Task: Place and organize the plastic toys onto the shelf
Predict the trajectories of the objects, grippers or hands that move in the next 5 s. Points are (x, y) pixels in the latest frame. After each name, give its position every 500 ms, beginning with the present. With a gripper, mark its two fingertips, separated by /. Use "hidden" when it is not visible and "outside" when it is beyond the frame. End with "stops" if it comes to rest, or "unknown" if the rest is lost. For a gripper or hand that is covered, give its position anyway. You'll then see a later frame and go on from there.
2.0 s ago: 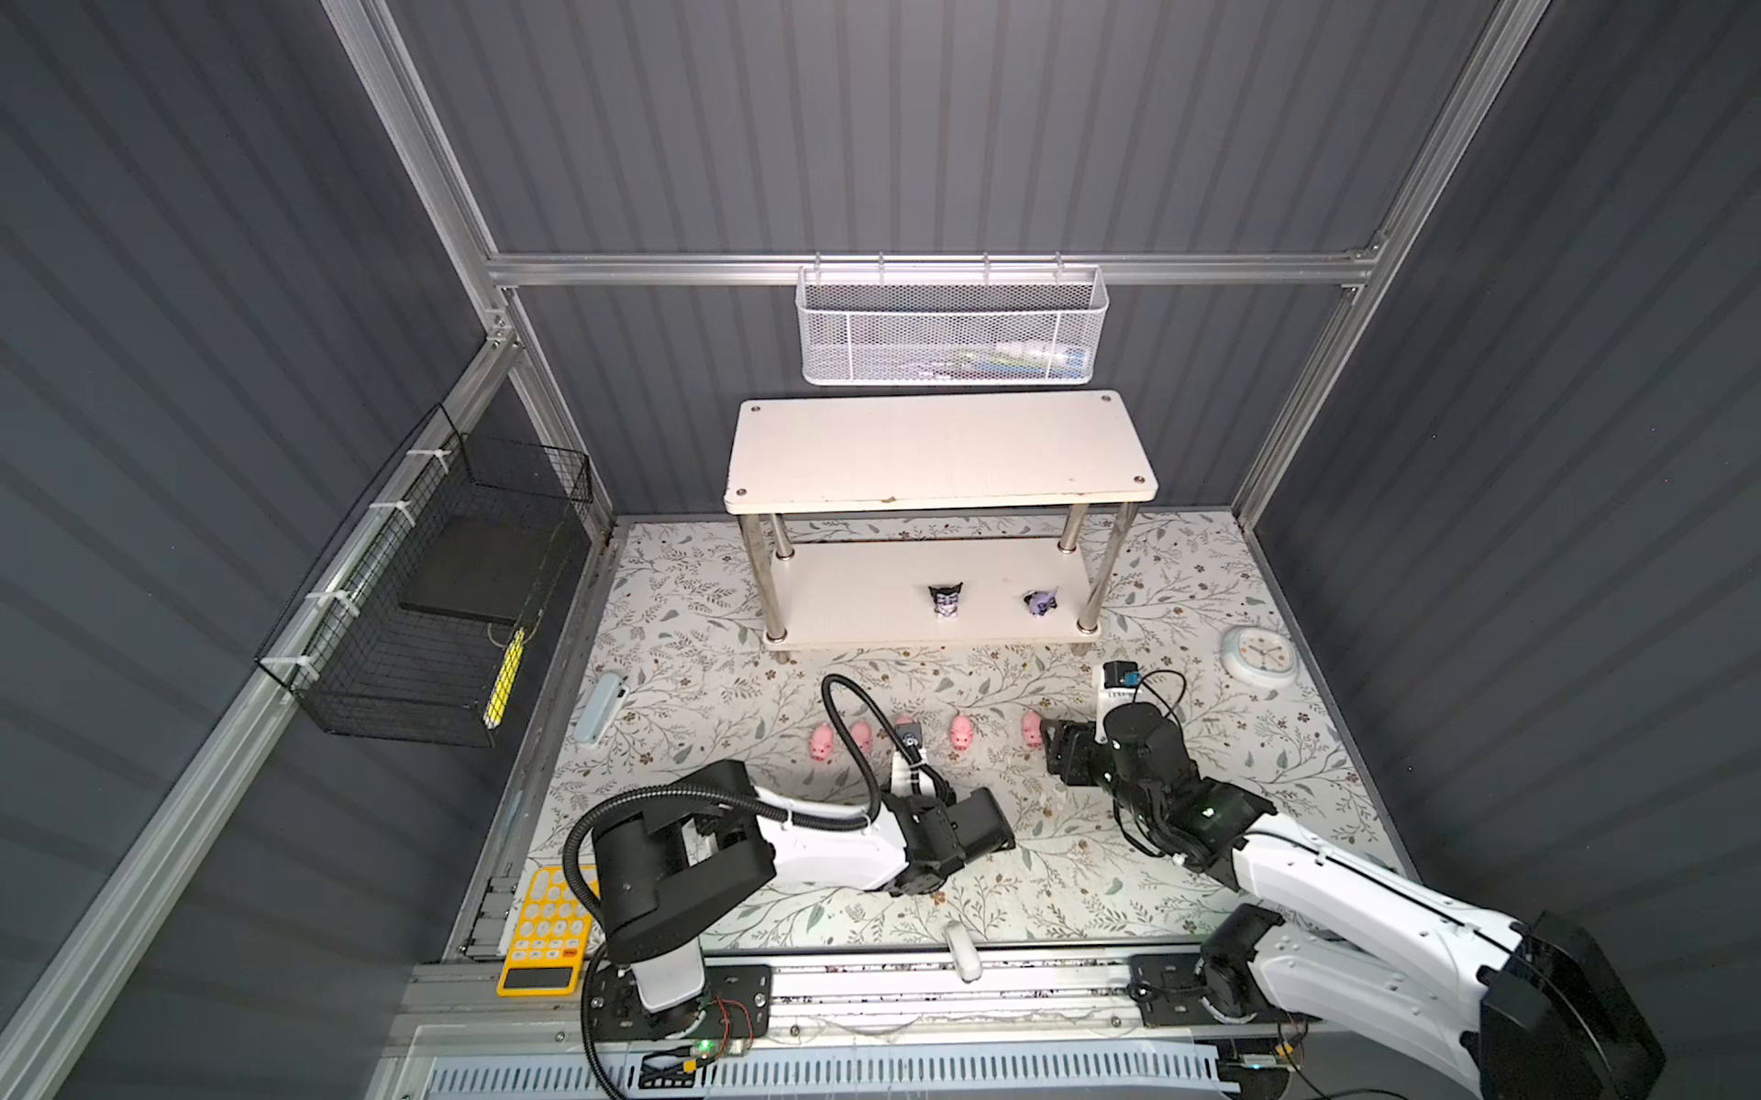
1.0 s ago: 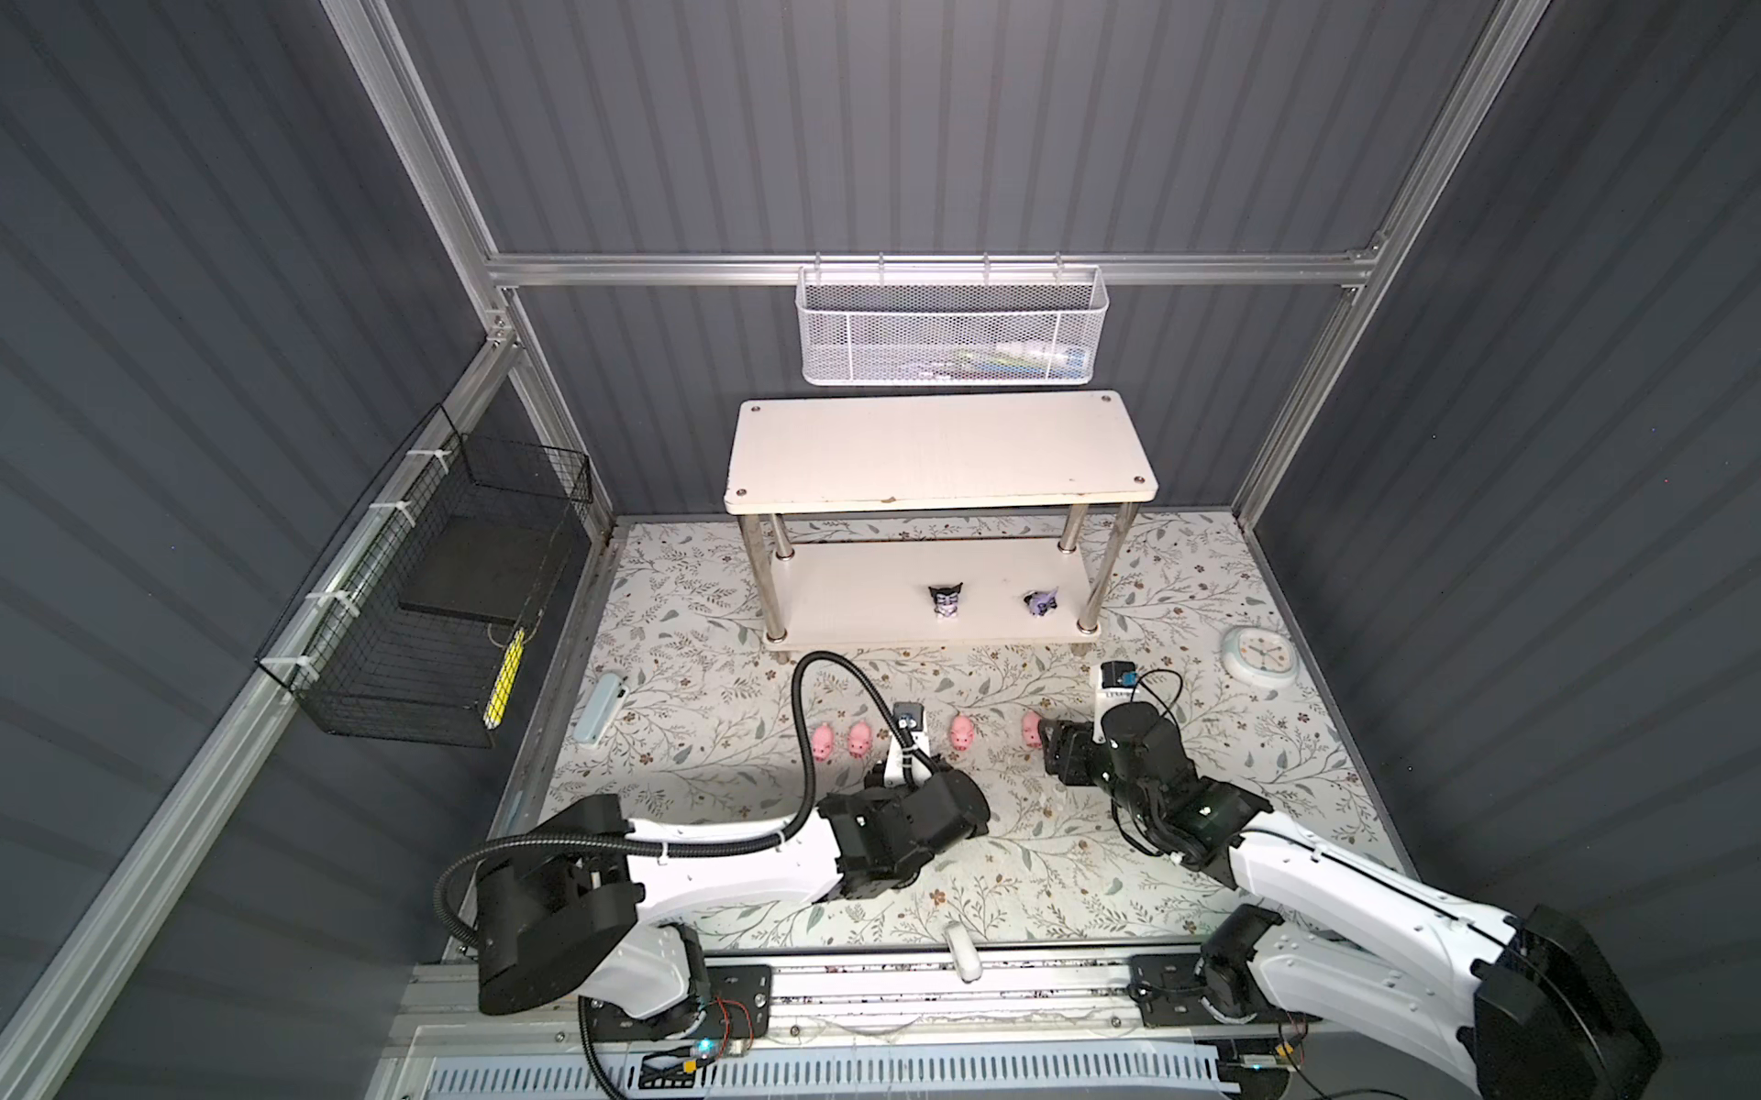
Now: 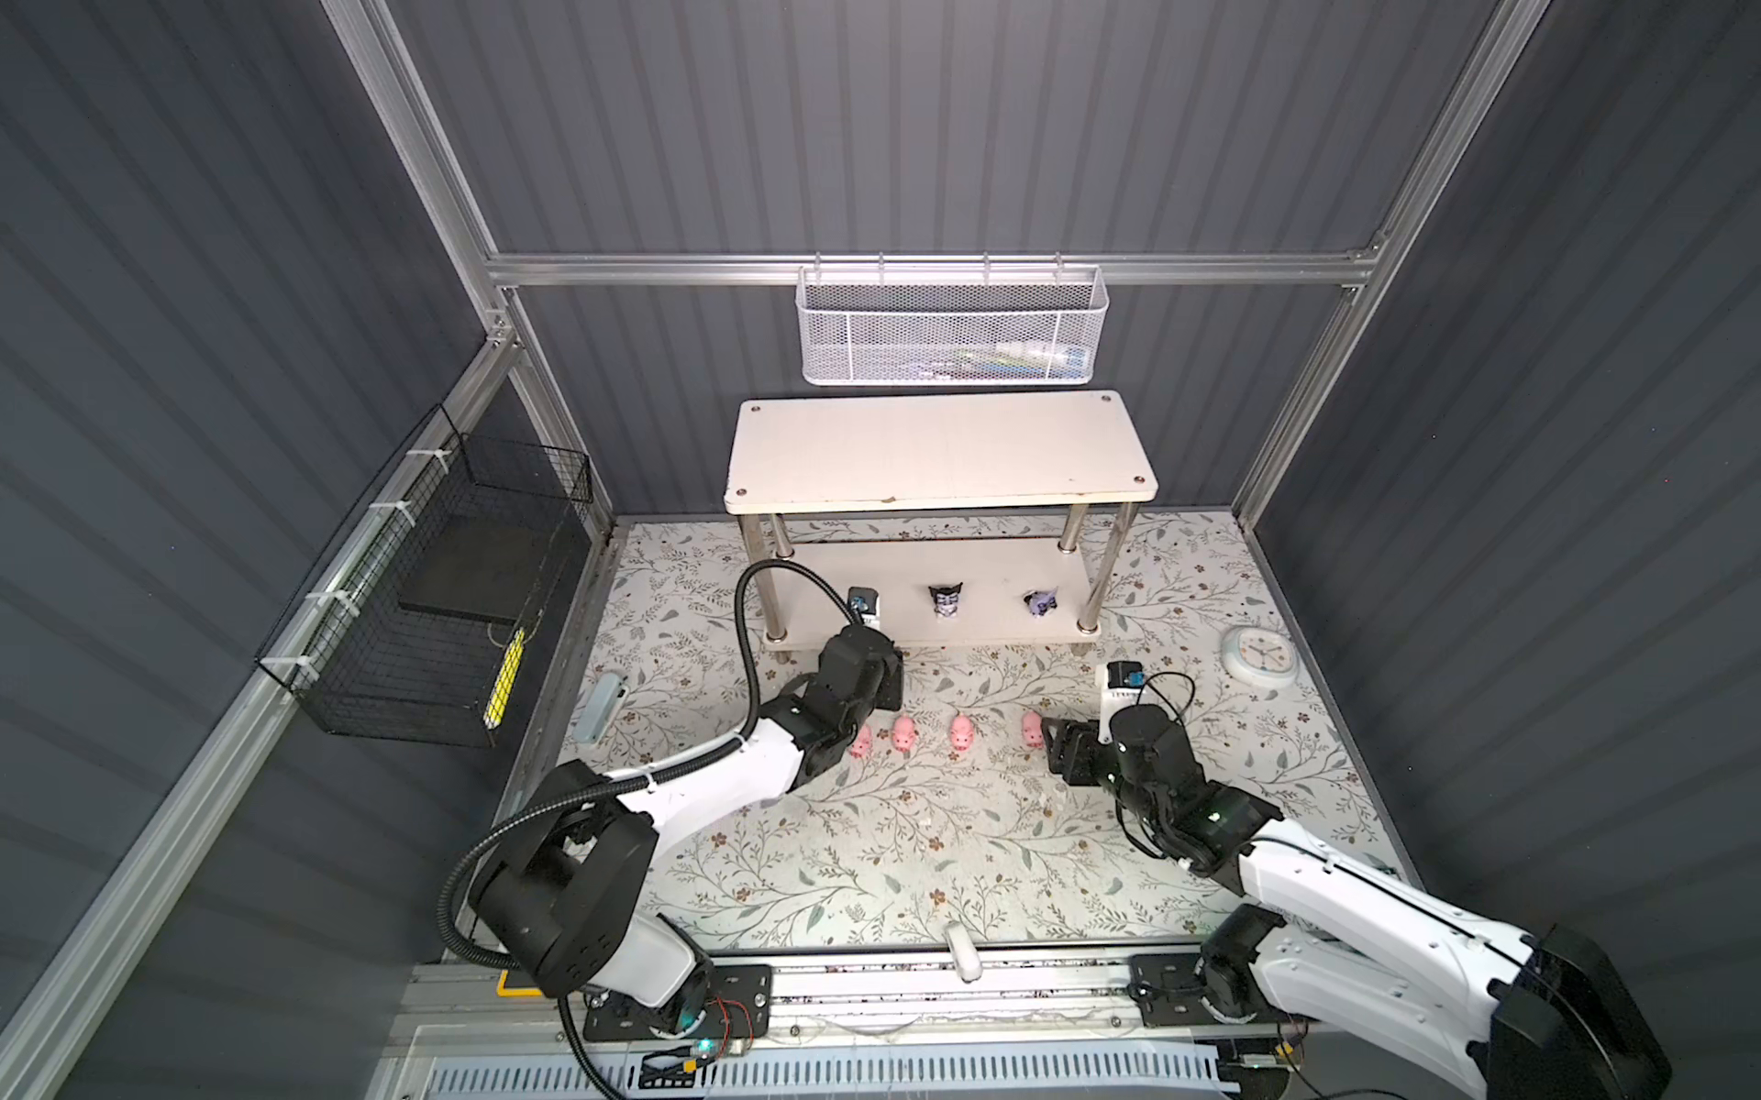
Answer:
left gripper: (875, 649)/(894, 649) (883, 613)/(905, 613) (875, 599)/(897, 599) (864, 599)/(886, 599) (861, 599)/(883, 599) (861, 599)/(883, 599) (859, 599)/(885, 599) (855, 597)/(890, 597) (850, 597)/(895, 597) (844, 595)/(894, 595) (839, 615)/(889, 615)

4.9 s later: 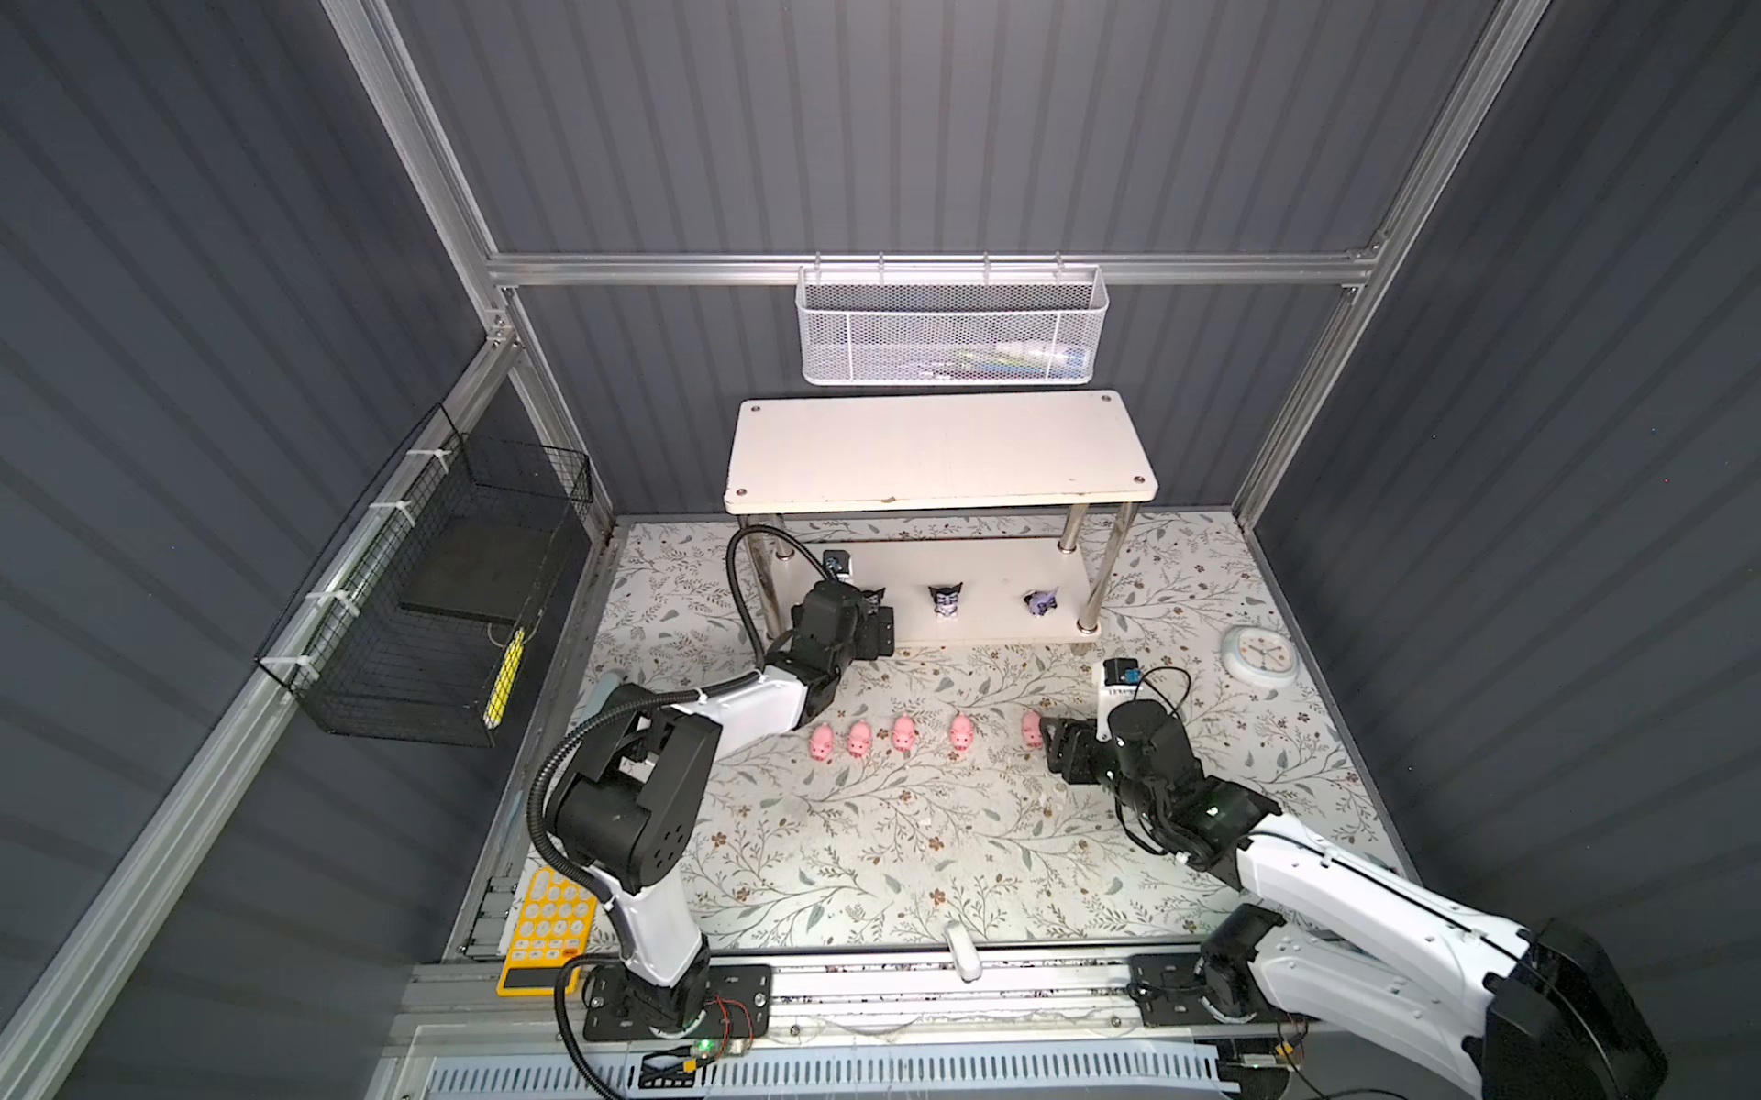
pink toy pig: (1032, 729) (1032, 729) (1032, 729) hidden hidden hidden hidden hidden (1106, 630) (1106, 555) hidden
left gripper: (839, 608)/(889, 608) (839, 642)/(889, 642) (815, 680)/(865, 675) (787, 712)/(837, 708) (781, 718)/(831, 715) (783, 720)/(833, 717) (786, 718)/(836, 714) (787, 720)/(836, 718) (790, 718)/(839, 715) (801, 724)/(850, 721) (814, 725)/(864, 723)
right gripper: (1048, 762)/(1043, 720) (1046, 762)/(1041, 720) (1039, 768)/(1033, 727) (1018, 757)/(1016, 718) (1015, 754)/(1017, 715) (1017, 749)/(1022, 715) (1022, 744)/(1026, 717) (1046, 715)/(1046, 690) (1098, 649)/(1103, 624) (1093, 558)/(1103, 533) (1083, 489)/(1090, 463)

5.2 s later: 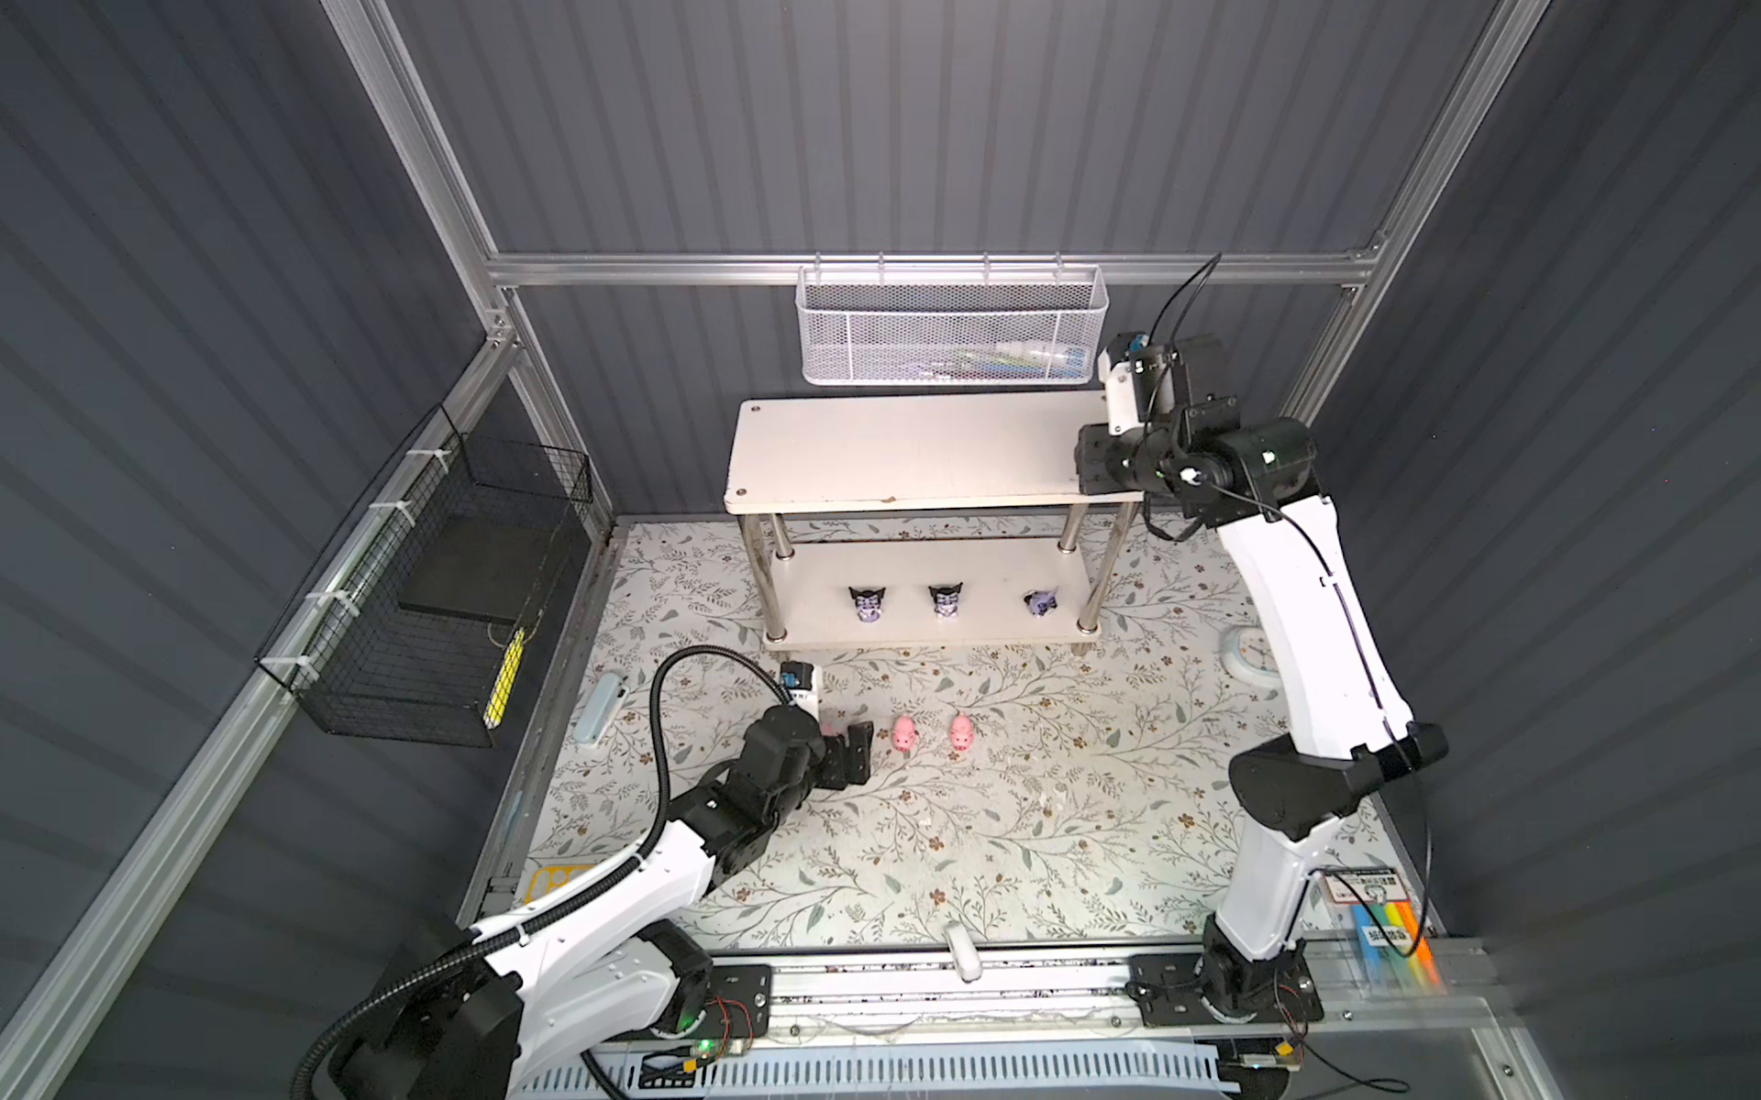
right gripper: (1079, 462)/(1084, 434) (1070, 465)/(1076, 437) (1068, 462)/(1073, 434) (1057, 465)/(1068, 426) (1084, 446)/(1095, 399) (1103, 561)/(1101, 517) (1063, 687)/(1053, 639) (971, 747)/(969, 709) (945, 757)/(945, 720) stops

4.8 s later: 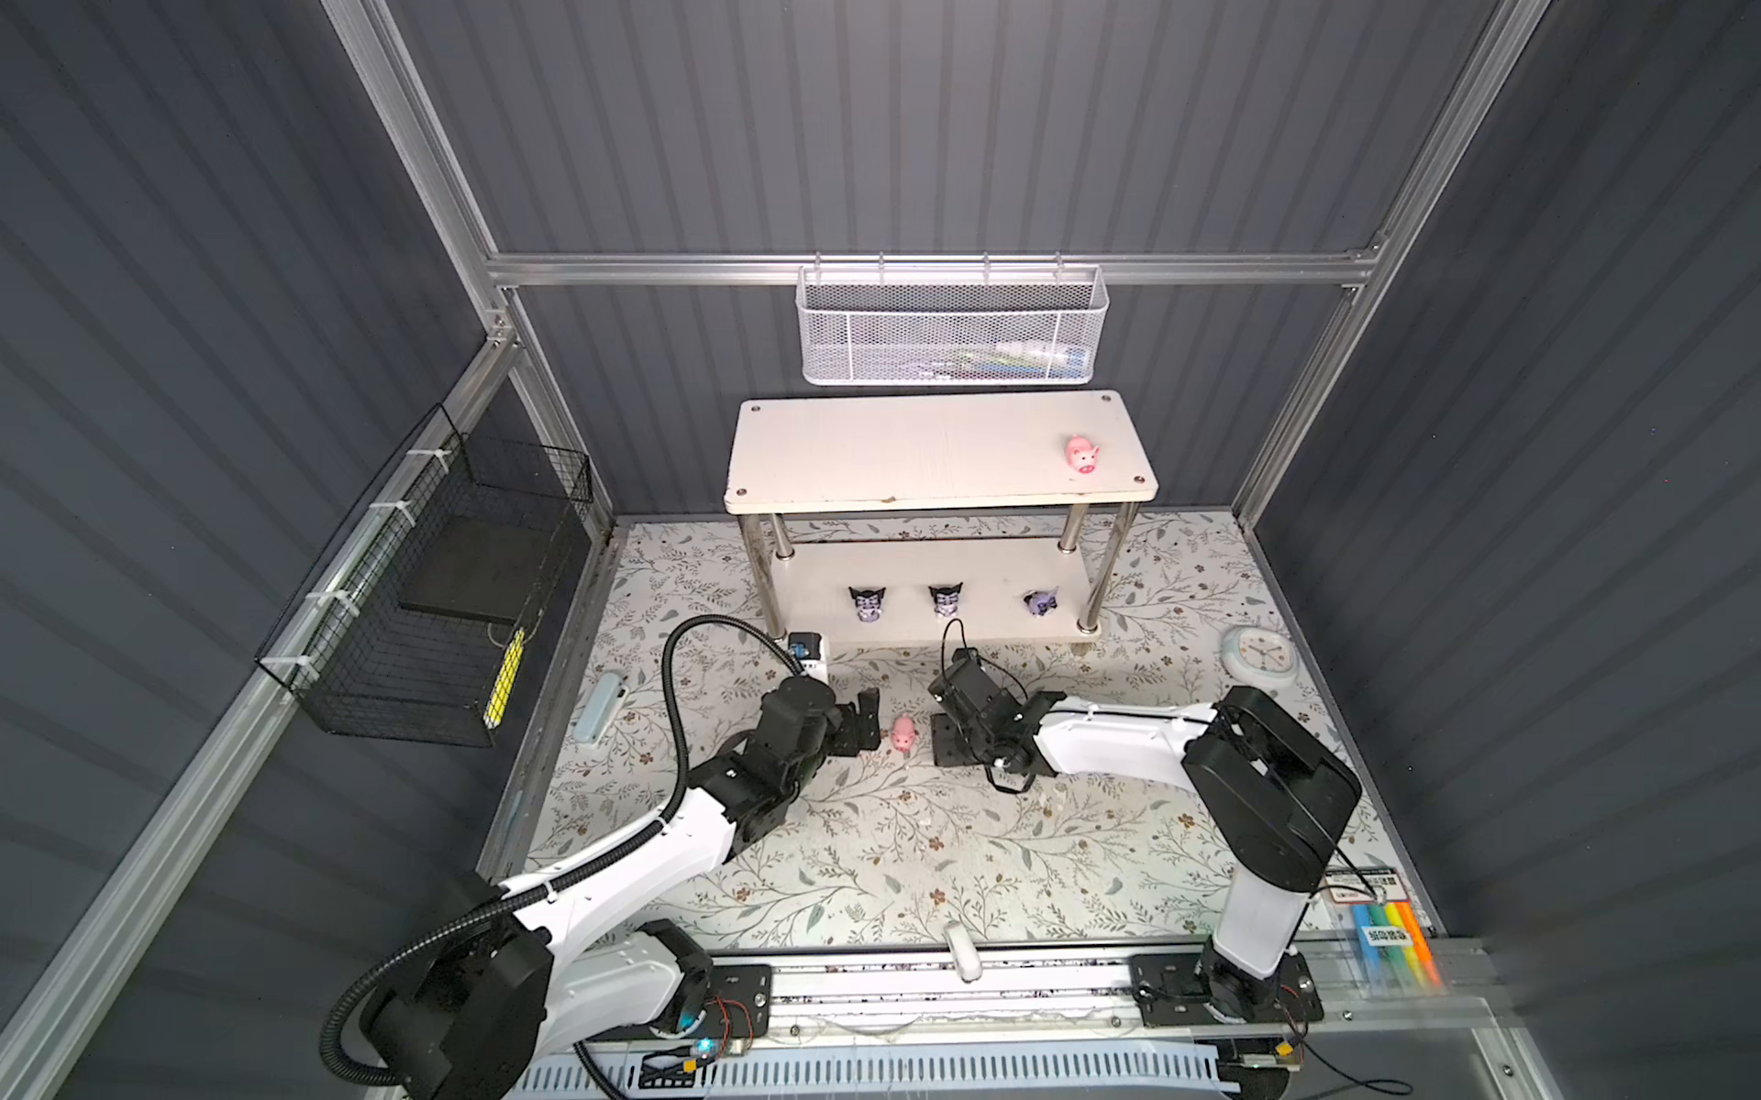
right gripper: (935, 754)/(938, 715) (944, 747)/(945, 719) (951, 739)/(951, 714) (992, 705)/(992, 680) (1043, 632)/(1046, 608) (1051, 560)/(1055, 533) (1038, 517)/(1043, 490) (1024, 484)/(1029, 456) (1015, 470)/(1020, 443) stops

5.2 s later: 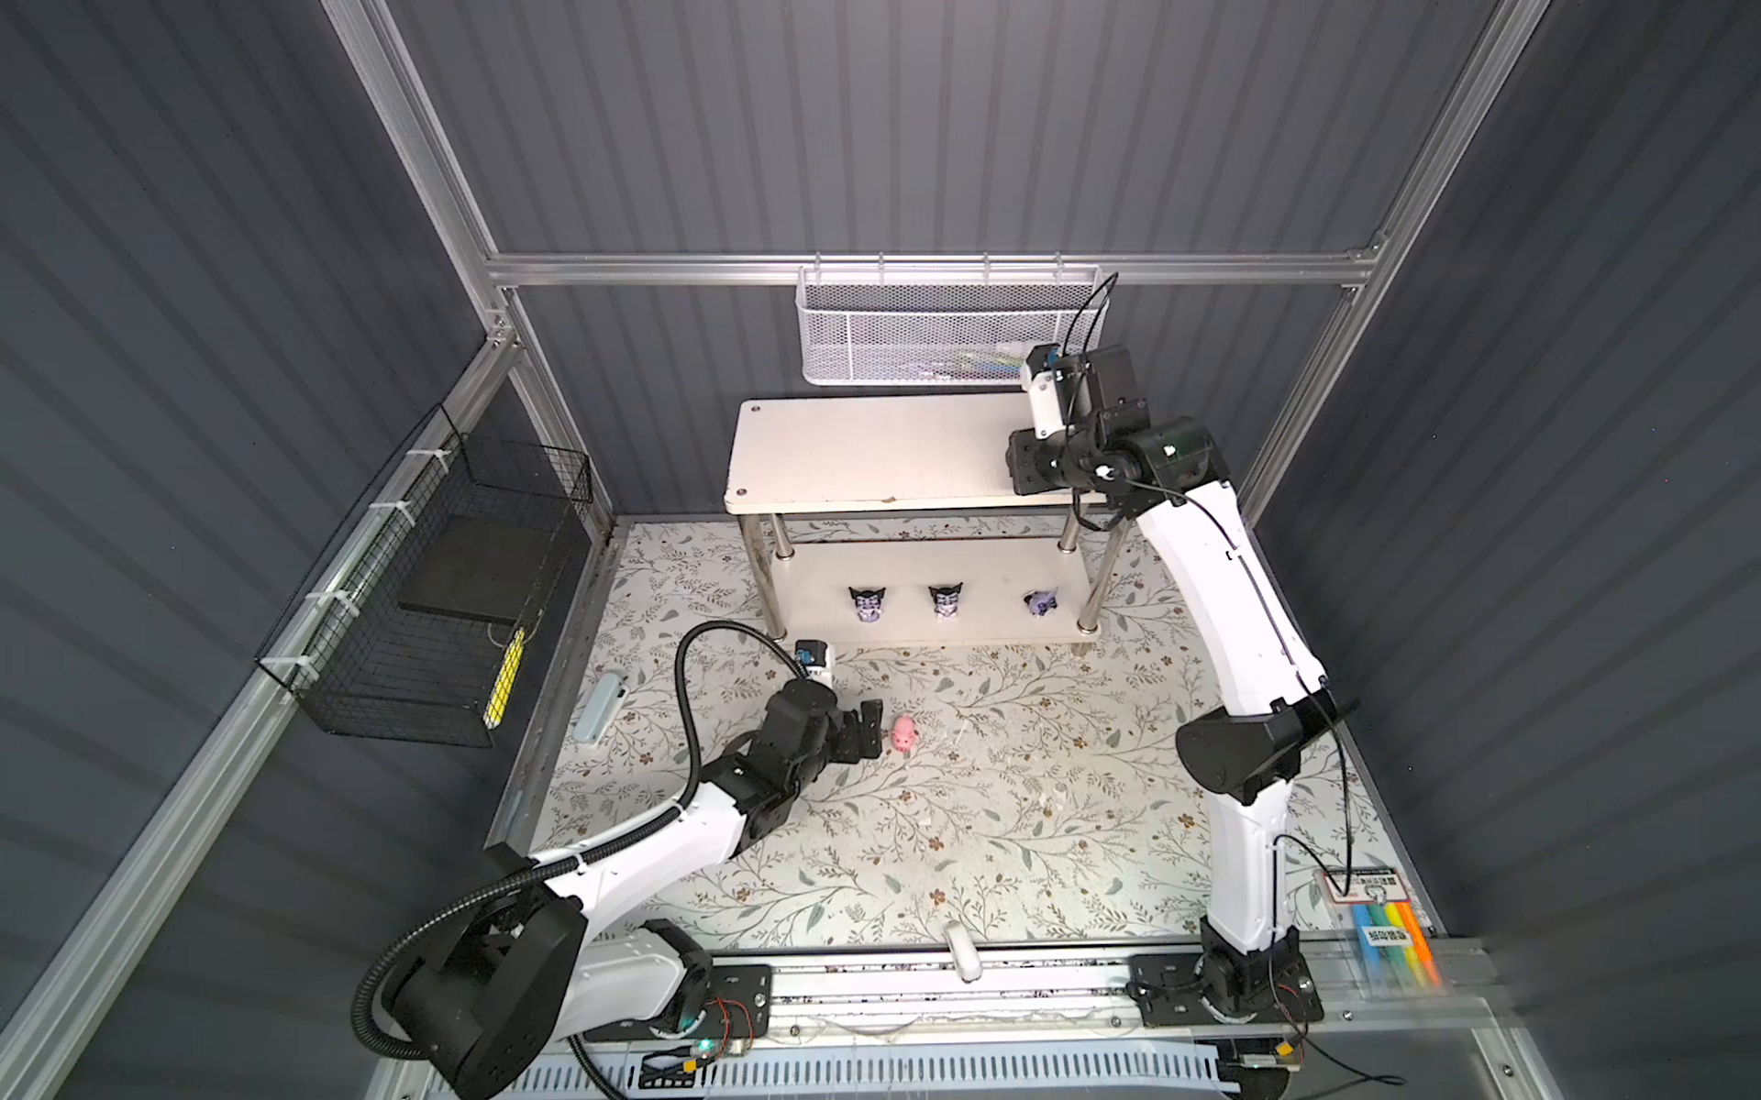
right gripper: (1010, 465)/(1015, 437) (1001, 465)/(1013, 432) (1001, 448)/(1013, 412) (1061, 506)/(1046, 464) (1051, 729)/(1015, 682) (995, 746)/(970, 703) (939, 763)/(924, 723) (910, 766)/(901, 727) (899, 759)/(893, 720) (888, 752)/(885, 714) (884, 748)/(882, 713)

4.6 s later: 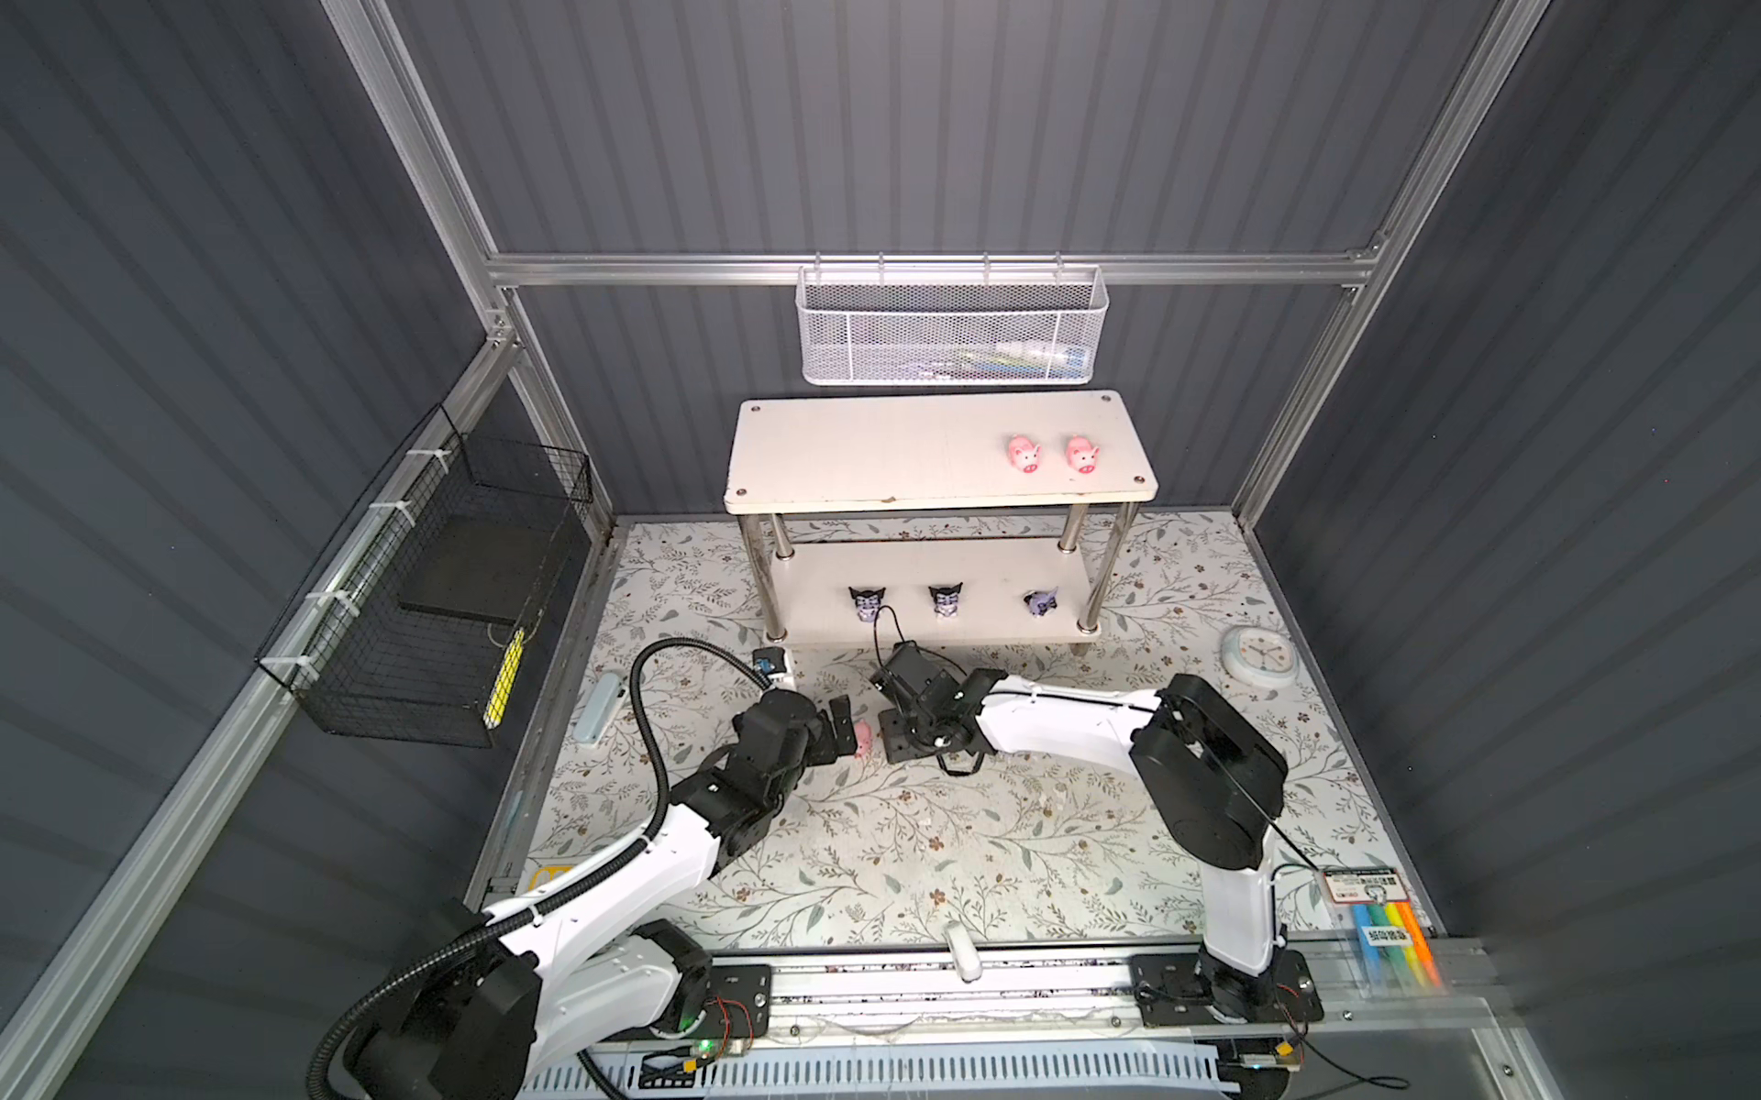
right gripper: (886, 751)/(883, 712) (884, 748)/(881, 713) (882, 745)/(879, 714) (887, 739)/(884, 712) (926, 708)/(923, 683) (977, 613)/(975, 586) (970, 525)/(972, 497) (959, 487)/(962, 460) (954, 475)/(958, 448) stops

